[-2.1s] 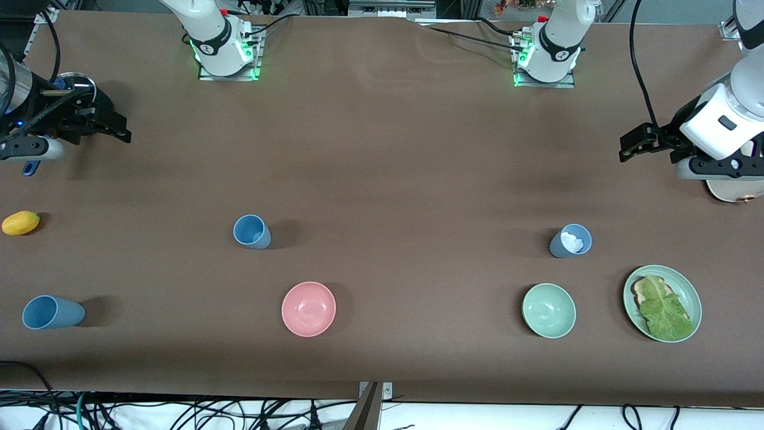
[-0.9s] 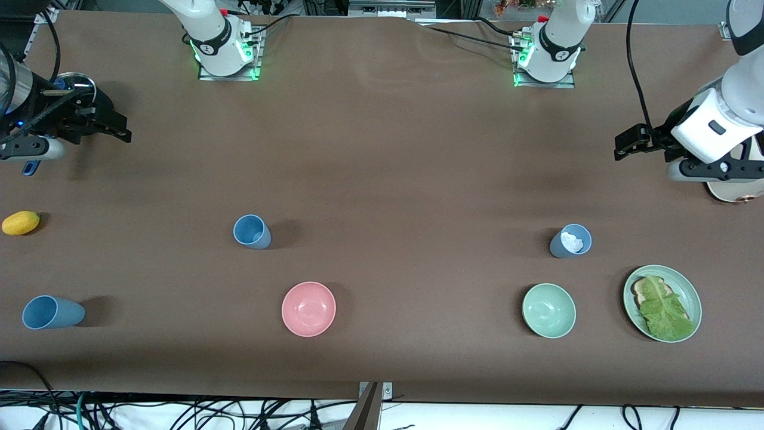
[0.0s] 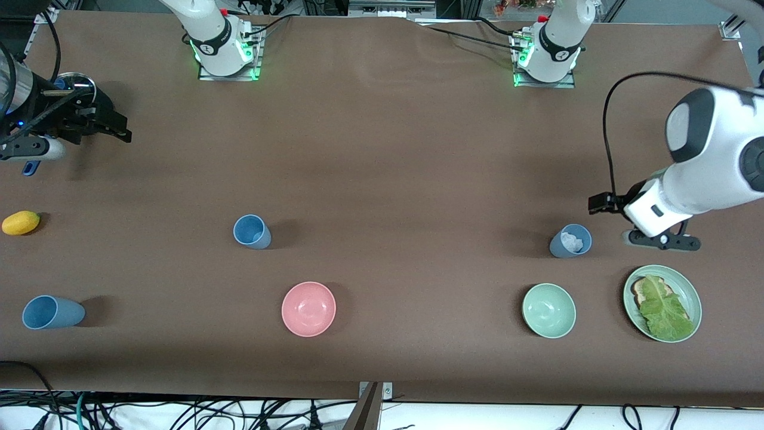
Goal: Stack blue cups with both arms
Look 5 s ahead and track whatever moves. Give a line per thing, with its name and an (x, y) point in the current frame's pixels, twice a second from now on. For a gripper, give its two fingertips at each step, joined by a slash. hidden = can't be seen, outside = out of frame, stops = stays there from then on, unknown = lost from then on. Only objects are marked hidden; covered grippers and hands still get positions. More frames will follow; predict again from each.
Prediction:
blue cup with white interior: (571, 241) (571, 241) (571, 241) (572, 240) (534, 226) (476, 206) (418, 188) (409, 192) stops
robot's left gripper: (592, 210)/(631, 215) (578, 224)/(613, 230) (580, 233)/(602, 236) (589, 239)/(591, 239) (571, 235)/(571, 235) (495, 206)/(495, 206) (427, 183)/(427, 183) (421, 189)/(424, 188) (424, 185)/(453, 180) (517, 193)/(558, 194) (575, 166)/(623, 172)
robot's right gripper: (82, 140)/(128, 138) (83, 140)/(128, 138) (83, 140)/(128, 138) (83, 140)/(128, 138) (83, 140)/(128, 139) (83, 140)/(128, 139) (83, 140)/(128, 139) (89, 145)/(133, 144) (96, 152)/(140, 150) (118, 165)/(160, 161) (169, 219)/(206, 214)

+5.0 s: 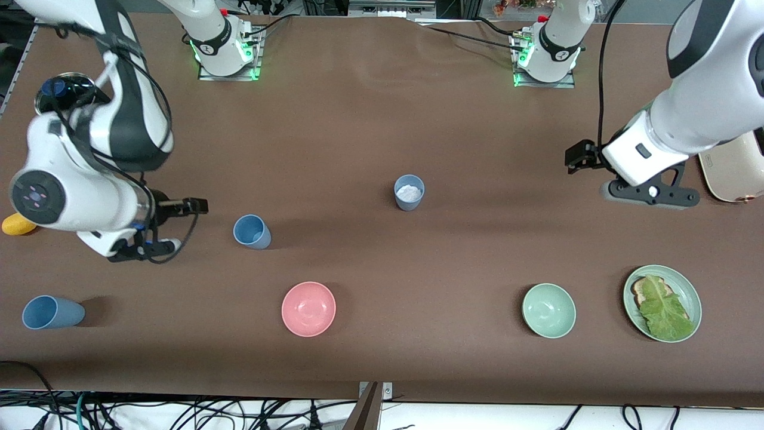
plain blue cup: (252, 232) (252, 232) (252, 232) (252, 232) (251, 232) (251, 233) (285, 209) (322, 185) (358, 160) (407, 152) (414, 164)
robot's left gripper: (573, 168)/(620, 174) (613, 164)/(657, 169) (616, 155)/(663, 160) stops
robot's right gripper: (166, 216)/(203, 210) (192, 240)/(228, 235) (205, 239)/(239, 235) (210, 239)/(242, 235) (220, 235)/(241, 233) (232, 234)/(237, 233) (238, 230)/(240, 230) (285, 193)/(287, 194) (342, 154)/(344, 155) (391, 146)/(393, 147) (399, 157)/(401, 157)

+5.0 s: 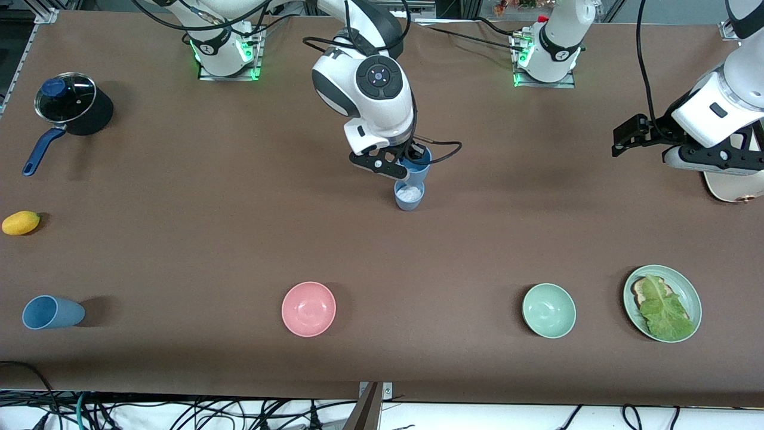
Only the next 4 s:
plain blue cup: (414, 165) (411, 176) (411, 180) stops
robot's right gripper: (399, 157)/(400, 158) (395, 164)/(396, 165) (397, 166)/(398, 166) (393, 167)/(399, 169) (374, 177)/(393, 183) (276, 195)/(314, 199) (189, 173)/(231, 177) (116, 143)/(159, 146) (102, 131)/(146, 135)

